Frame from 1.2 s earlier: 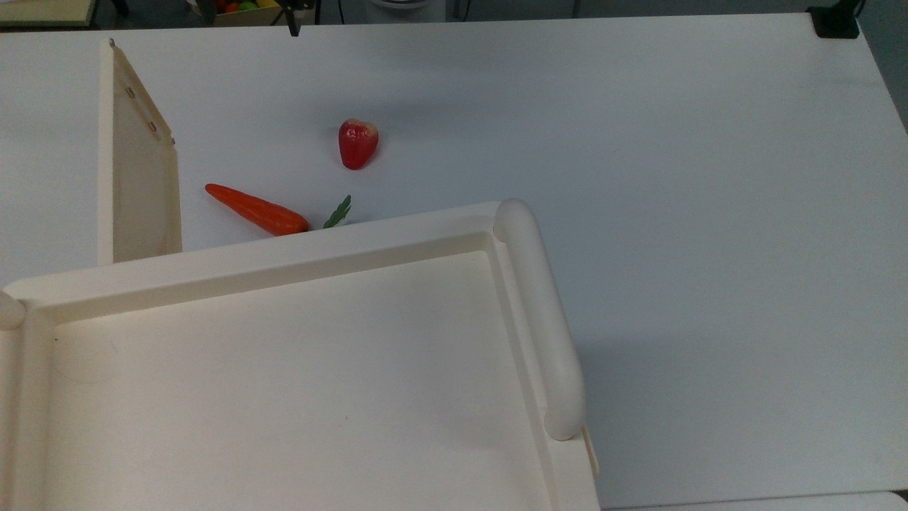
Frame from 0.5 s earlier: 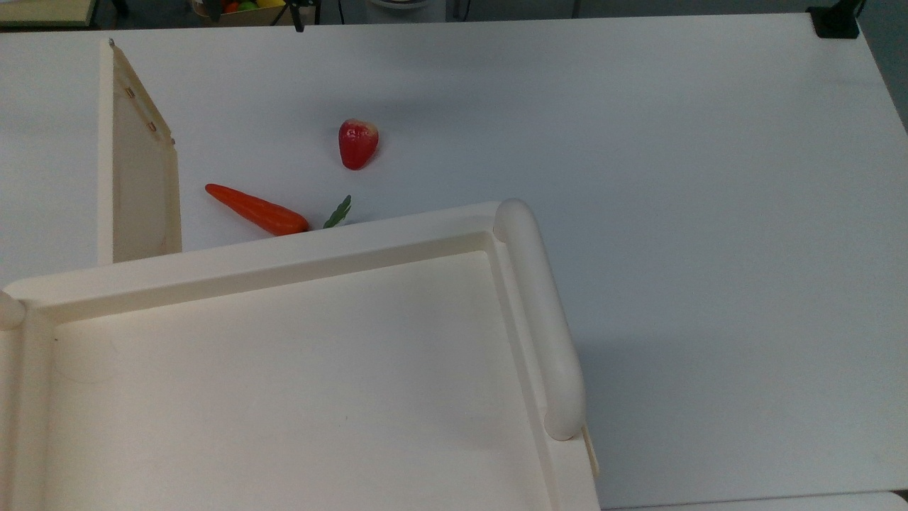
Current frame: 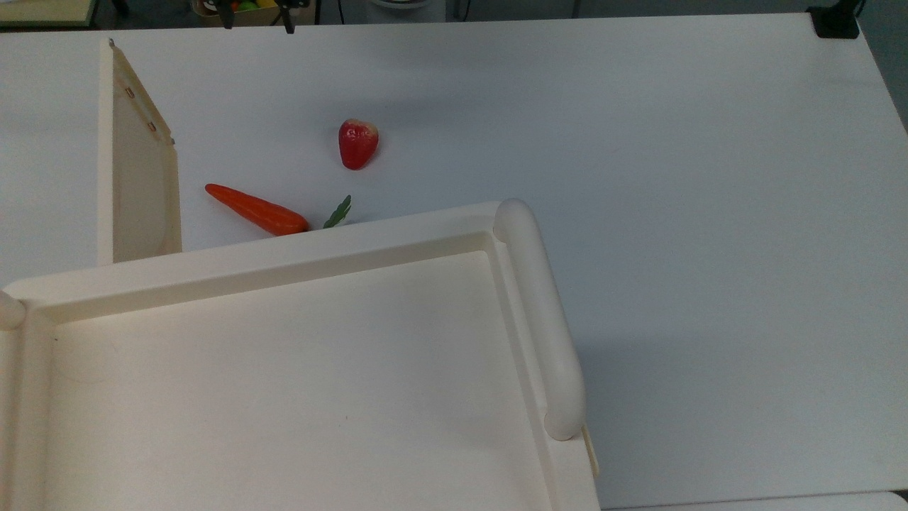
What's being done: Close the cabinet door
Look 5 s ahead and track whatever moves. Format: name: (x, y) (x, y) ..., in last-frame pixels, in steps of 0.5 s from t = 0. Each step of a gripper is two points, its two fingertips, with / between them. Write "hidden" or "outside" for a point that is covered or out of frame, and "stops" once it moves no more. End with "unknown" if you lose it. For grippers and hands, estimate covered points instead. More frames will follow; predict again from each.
cream cabinet door: (143, 210) (143, 210) (143, 210) (143, 210) (165, 209) (213, 217) (244, 231) (274, 262) (294, 285) hidden hidden
gripper: (235, 25)/(293, 29) (251, 27)/(251, 27) (171, 28)/(172, 28) (91, 85)/(92, 85) (72, 123)/(73, 123) (167, 157)/(168, 156) (276, 176)/(278, 176) (364, 192)/(366, 192) (418, 243)/(421, 242) (426, 259)/(429, 259) (430, 254)/(431, 254)

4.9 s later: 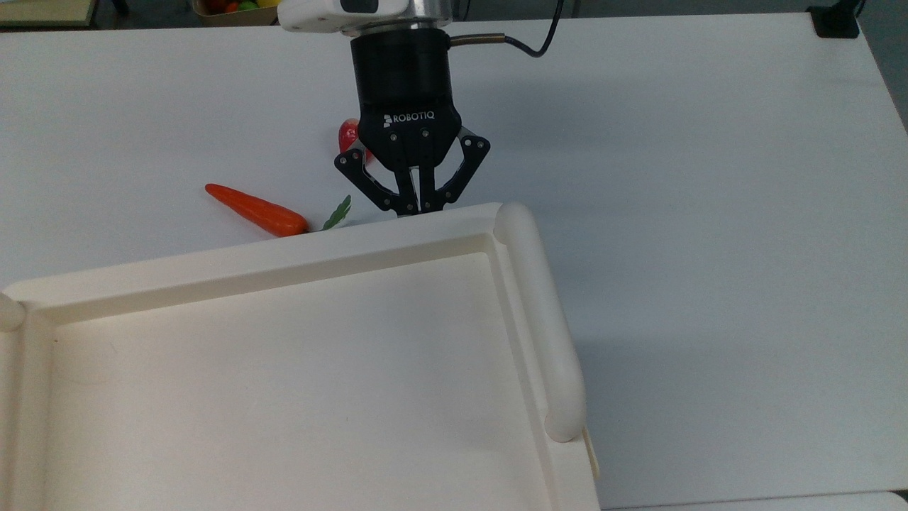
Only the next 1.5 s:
gripper: (426, 260)/(428, 260) (388, 177)/(389, 177) (275, 91)/(311, 101) (250, 66)/(323, 80)

